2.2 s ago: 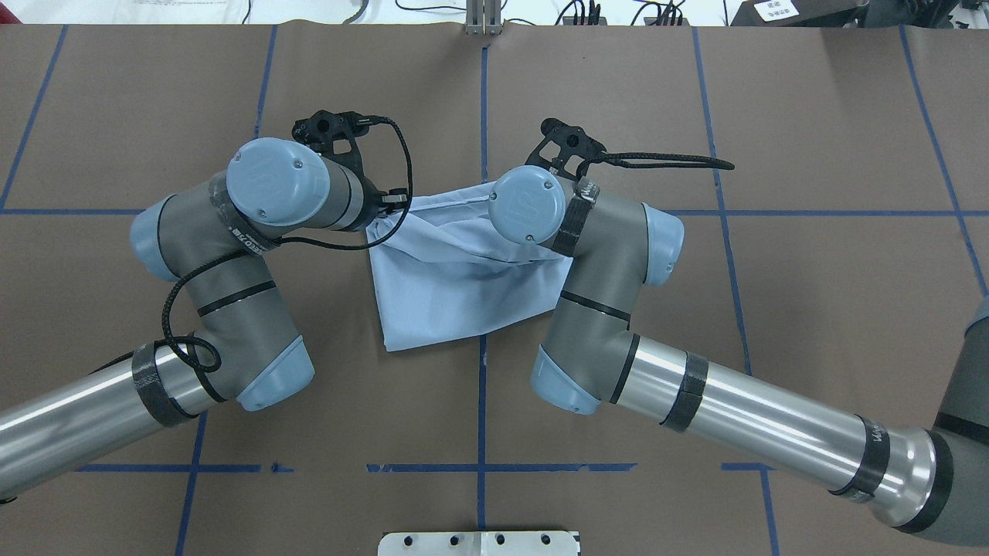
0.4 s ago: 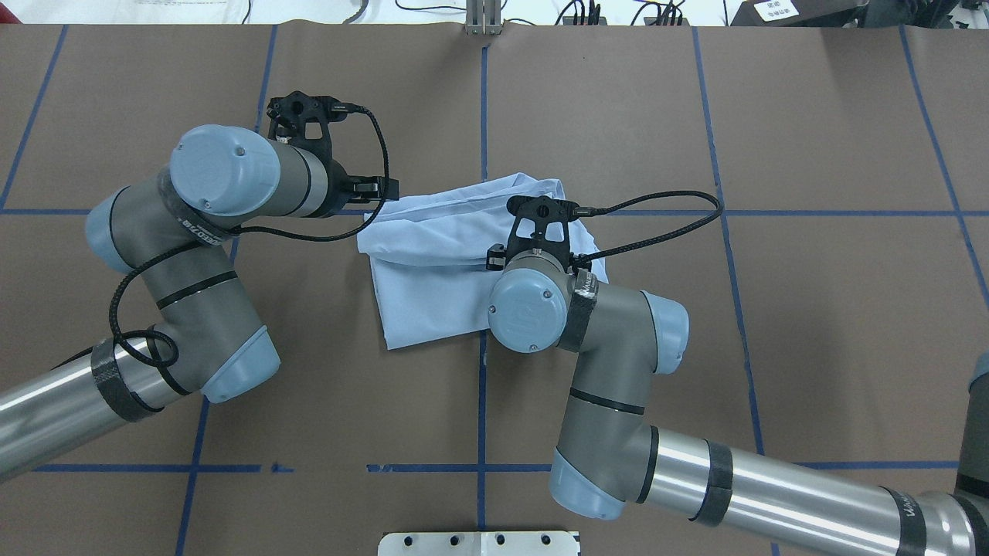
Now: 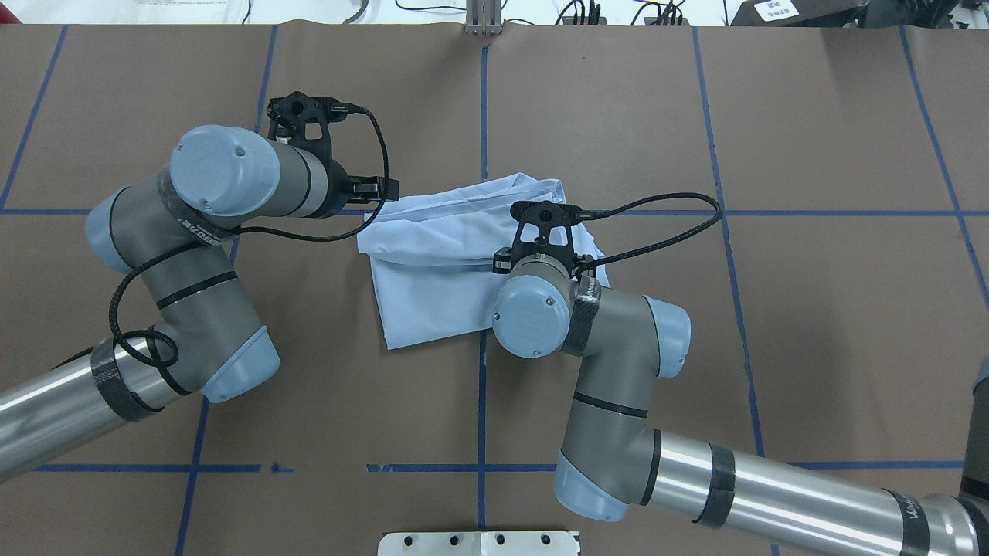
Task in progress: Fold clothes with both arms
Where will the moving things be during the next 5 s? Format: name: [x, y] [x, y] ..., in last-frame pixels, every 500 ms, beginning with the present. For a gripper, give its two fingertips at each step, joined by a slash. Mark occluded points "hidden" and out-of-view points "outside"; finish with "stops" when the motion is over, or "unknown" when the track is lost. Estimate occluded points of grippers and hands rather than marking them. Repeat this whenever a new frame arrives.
robot's left gripper: [332, 194]/[388, 194] [332, 194]/[388, 194] [332, 193]/[389, 193] [332, 193]/[389, 193] [333, 195]/[389, 195] [333, 195]/[389, 195] [333, 202]/[389, 203] [352, 230]/[404, 228] [380, 250]/[401, 248] [377, 241]/[394, 240] [374, 222]/[375, 221]
robot's right gripper: [525, 250]/[568, 254] [540, 248]/[563, 250] [560, 219]/[561, 219] [555, 178]/[556, 178] [545, 160]/[546, 160] [540, 153]/[543, 154] [501, 118]/[546, 125] [506, 100]/[562, 108] [512, 103]/[568, 111] stops

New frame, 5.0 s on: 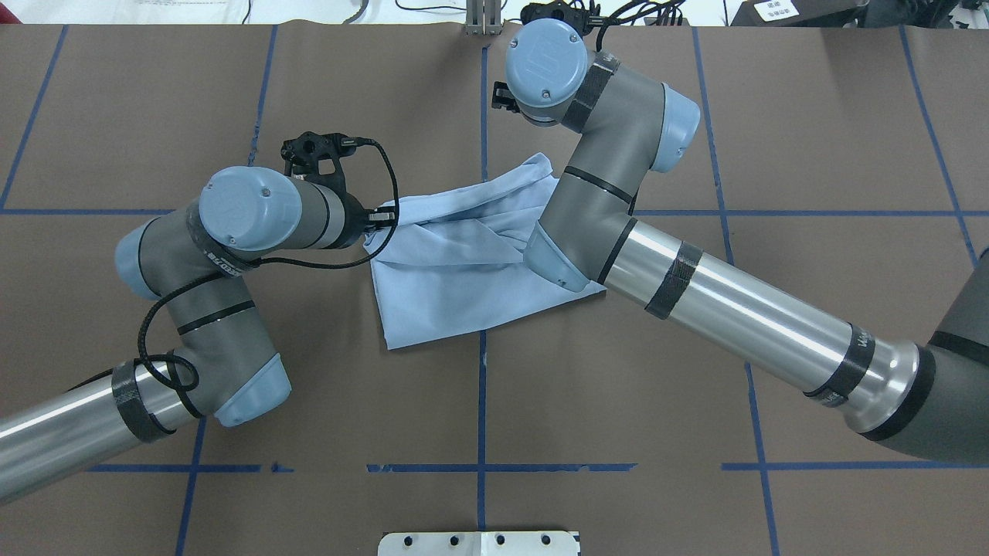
light blue shirt: [481, 256] [469, 250] [457, 243] stops
robot's left gripper: [376, 225]/[377, 224] [343, 187]/[344, 187] [329, 171]/[339, 170] [274, 139]/[325, 146] [266, 138]/[317, 146] stops
robot's right gripper: [517, 106]/[573, 114] [531, 114]/[588, 120] [528, 113]/[585, 120] [491, 140]/[546, 152] [465, 215]/[515, 222] [470, 224]/[514, 230] [461, 232]/[501, 238] [466, 235]/[496, 240] [485, 228]/[485, 228] [503, 173]/[503, 173] [498, 137]/[498, 137]

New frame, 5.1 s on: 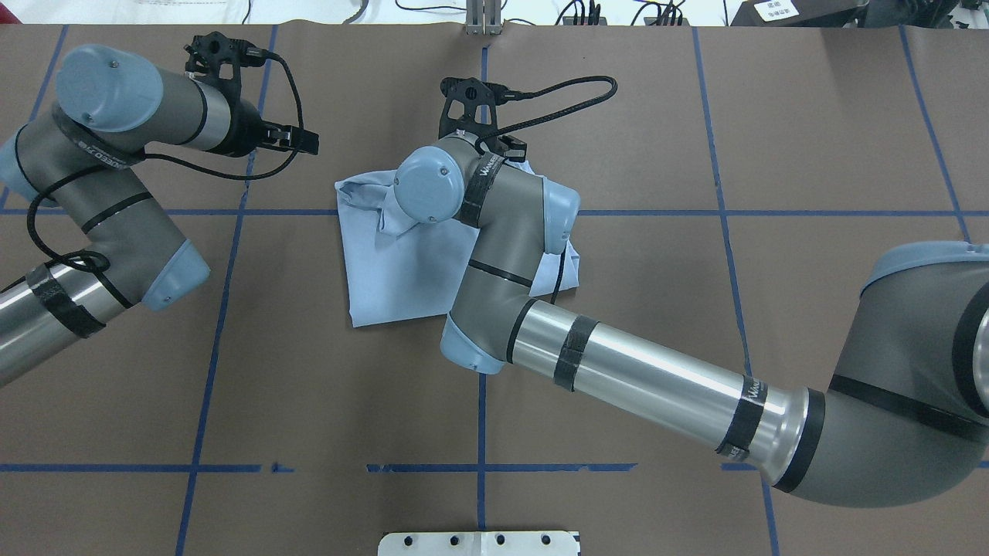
robot's left gripper: [264, 140]/[316, 148] [265, 140]/[317, 148] [283, 152]/[335, 152] [358, 217]/[406, 206] [384, 229]/[408, 222] [390, 213]/[398, 211] [356, 166]/[357, 166] [346, 150]/[364, 147] [279, 109]/[333, 113] [93, 41]/[159, 71] outside
robot's right gripper: [496, 135]/[496, 135] [498, 101]/[499, 101] [488, 60]/[522, 67] [490, 47]/[546, 59] [496, 51]/[552, 63] [499, 55]/[555, 66] [503, 61]/[558, 73] [508, 67]/[562, 78] [525, 70]/[582, 77] [722, 38]/[786, 27] [975, 107]/outside

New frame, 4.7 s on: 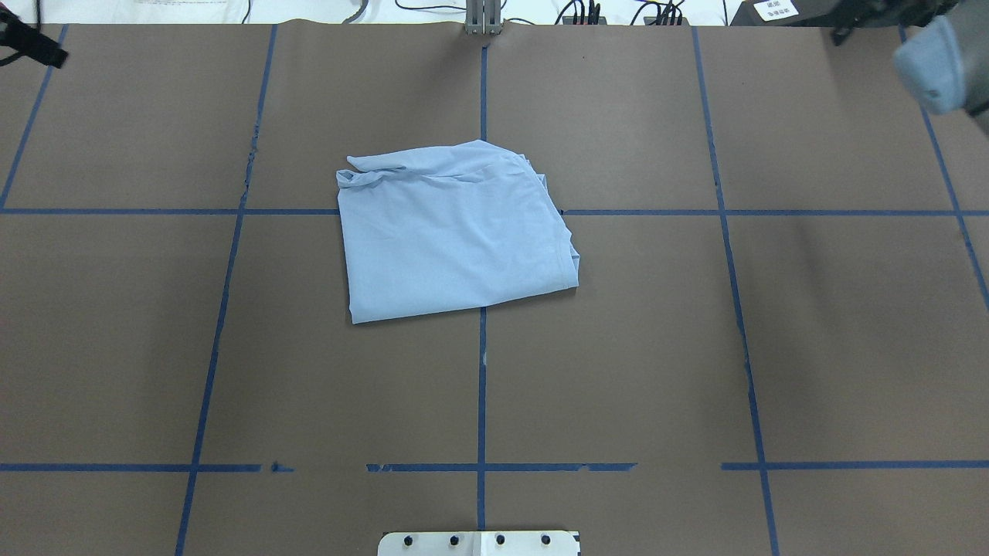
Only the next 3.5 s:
robot's left gripper: outside/[66, 62] outside outside outside outside outside outside outside
robot's right gripper: [831, 42]/[894, 27] outside outside outside outside outside outside outside

